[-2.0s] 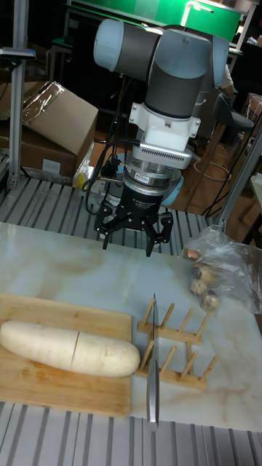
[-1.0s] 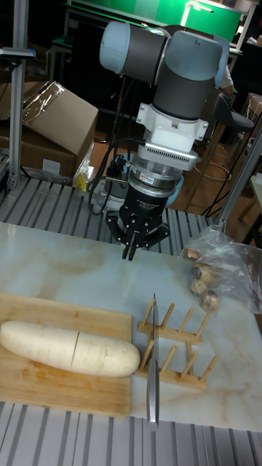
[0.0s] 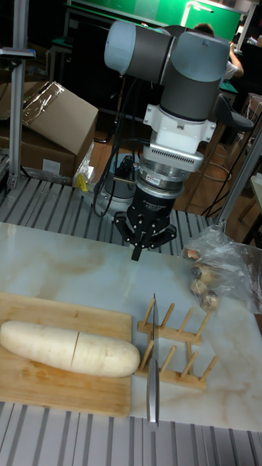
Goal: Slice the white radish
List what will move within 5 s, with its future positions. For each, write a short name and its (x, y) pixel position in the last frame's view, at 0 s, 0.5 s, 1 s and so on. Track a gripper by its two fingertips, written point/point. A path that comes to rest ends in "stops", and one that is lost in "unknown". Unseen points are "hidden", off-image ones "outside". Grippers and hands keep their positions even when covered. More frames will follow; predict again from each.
black two-finger gripper: (133, 259)/(136, 260) (134, 266)/(137, 267) (134, 272)/(138, 273) (136, 278)/(140, 278) (136, 274)/(140, 275) (137, 270)/(140, 271) (140, 277)/(143, 278) (143, 290)/(147, 291) (150, 302)/(153, 303) (153, 306)/(157, 307) (152, 310)/(164, 312)

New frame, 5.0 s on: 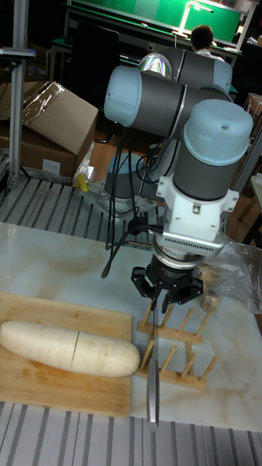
steel cleaver: (154, 362) (154, 362) (154, 362) (154, 362) (154, 362) (154, 362) (154, 362) (154, 362) (154, 362) (151, 361) (151, 356)
black two-finger gripper: (152, 310)/(164, 312) (151, 322)/(165, 325) (149, 337)/(167, 340) (148, 339)/(164, 343) (146, 342)/(161, 345) (147, 345)/(160, 348) (147, 347)/(159, 349) (147, 347)/(158, 349) (147, 347)/(157, 349) (149, 347)/(155, 348) (151, 342)/(155, 342)

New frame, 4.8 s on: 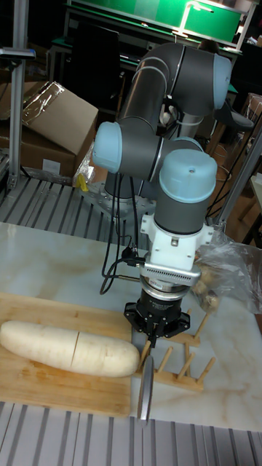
steel cleaver: (149, 361) (153, 349) (158, 337) (156, 329) (148, 322) (139, 316) (130, 316) (121, 319) (109, 325) (96, 331) (84, 338)
black two-finger gripper: (150, 347)/(154, 347) (153, 334)/(157, 335) (156, 322)/(160, 322) (152, 314)/(156, 315) (141, 308)/(145, 308) (129, 302)/(133, 302) (120, 301)/(124, 301) (112, 302)/(116, 302) (103, 307)/(108, 308) (94, 315)/(99, 315) (85, 322)/(90, 322)

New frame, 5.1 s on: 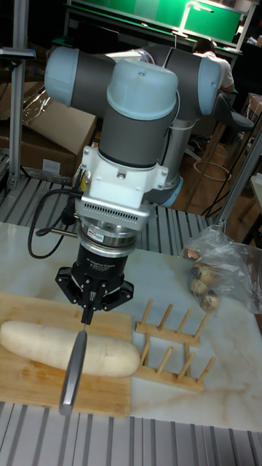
steel cleaver: (81, 339) (80, 337) (79, 335) (77, 341) (77, 345) (78, 346) (78, 343) (78, 340) (79, 339) (79, 341) (77, 343)
black two-finger gripper: (83, 323)/(88, 324) (80, 321)/(85, 322) (77, 319)/(82, 320) (76, 327)/(81, 327) (77, 330)/(82, 331) (78, 331)/(83, 332) (78, 328)/(83, 329) (77, 326)/(82, 326) (77, 325)/(82, 325) (77, 326)/(83, 327) (77, 328)/(82, 329)

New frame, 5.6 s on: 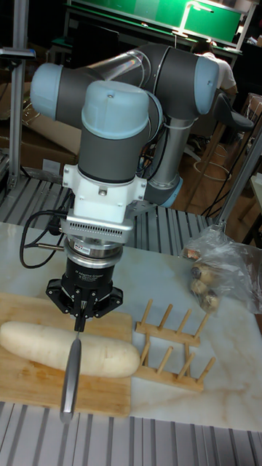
steel cleaver: (76, 345) (76, 346) (76, 347) (76, 350) (76, 352) (76, 354) (76, 355) (76, 356) (75, 358) (75, 360) (75, 362)
black two-finger gripper: (77, 330)/(81, 331) (77, 330)/(81, 331) (76, 331)/(81, 332) (76, 333)/(81, 334) (76, 335)/(81, 336) (76, 337)/(81, 338) (76, 338)/(81, 339) (76, 339)/(81, 340) (76, 341)/(80, 342) (75, 343)/(80, 344) (75, 345)/(80, 345)

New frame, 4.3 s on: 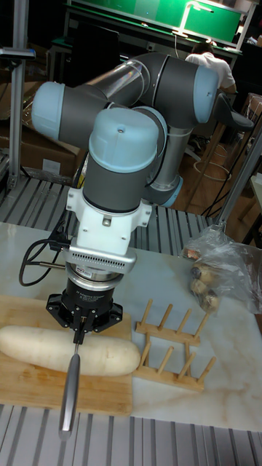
steel cleaver: (75, 360) (75, 361) (75, 363) (75, 363) (75, 363) (75, 364) (74, 364) (74, 365) (74, 365) (73, 366) (71, 368)
black two-finger gripper: (75, 343)/(80, 344) (75, 344)/(80, 345) (75, 345)/(80, 346) (75, 346)/(80, 347) (75, 346)/(80, 347) (75, 347)/(80, 347) (75, 347)/(80, 348) (75, 347)/(80, 348) (75, 348)/(80, 349) (74, 349)/(79, 350) (72, 351)/(77, 351)

